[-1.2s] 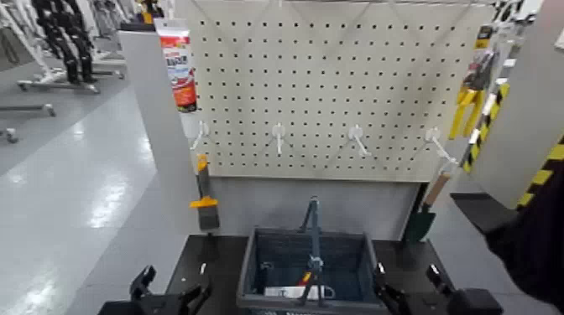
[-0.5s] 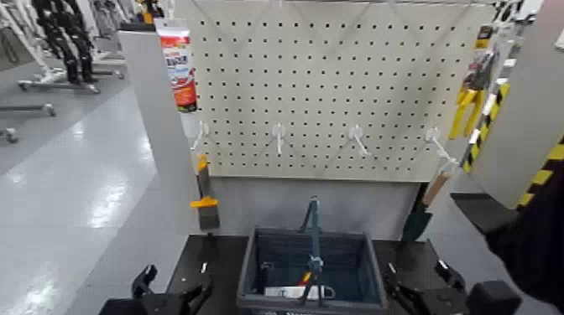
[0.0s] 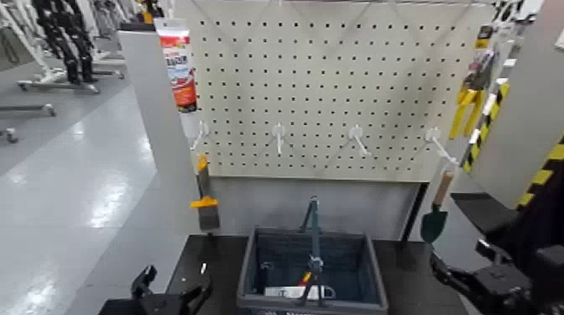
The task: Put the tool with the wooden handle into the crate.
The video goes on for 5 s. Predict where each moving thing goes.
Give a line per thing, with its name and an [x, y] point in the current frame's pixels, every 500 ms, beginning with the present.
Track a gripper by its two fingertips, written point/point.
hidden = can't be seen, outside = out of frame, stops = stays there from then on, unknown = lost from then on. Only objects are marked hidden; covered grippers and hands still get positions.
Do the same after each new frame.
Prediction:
garden trowel with wooden handle: [437, 209] [433, 209] [428, 209] [427, 209] [426, 209] [434, 209] [425, 207] [435, 204] [438, 202] [419, 204] [392, 217]
robot's right gripper: [432, 260]/[478, 248] [454, 244]/[495, 226] [454, 230]/[488, 210] [438, 215]/[467, 197] [424, 204]/[450, 188] [413, 197]/[423, 191] [414, 193]/[415, 192] [423, 191]/[424, 190] [425, 188]/[426, 187] [407, 185]/[409, 185] [384, 198]/[386, 198]

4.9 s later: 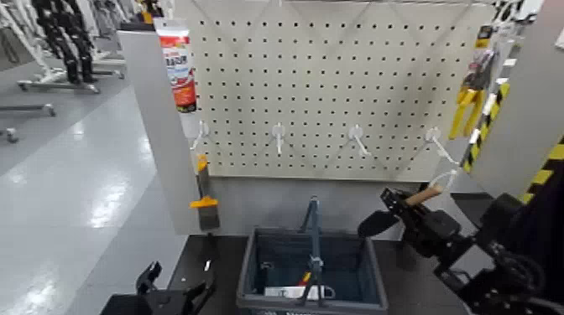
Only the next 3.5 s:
garden trowel with wooden handle: [398, 213] [368, 234] [343, 261] [318, 288] [311, 292] stops
robot's right gripper: [388, 194]/[390, 193] [362, 217]/[363, 217] [340, 230]/[341, 230] [330, 235]/[340, 236] [339, 233]/[365, 235] [359, 231]/[396, 232] [382, 250]/[430, 253] [390, 274]/[443, 278]

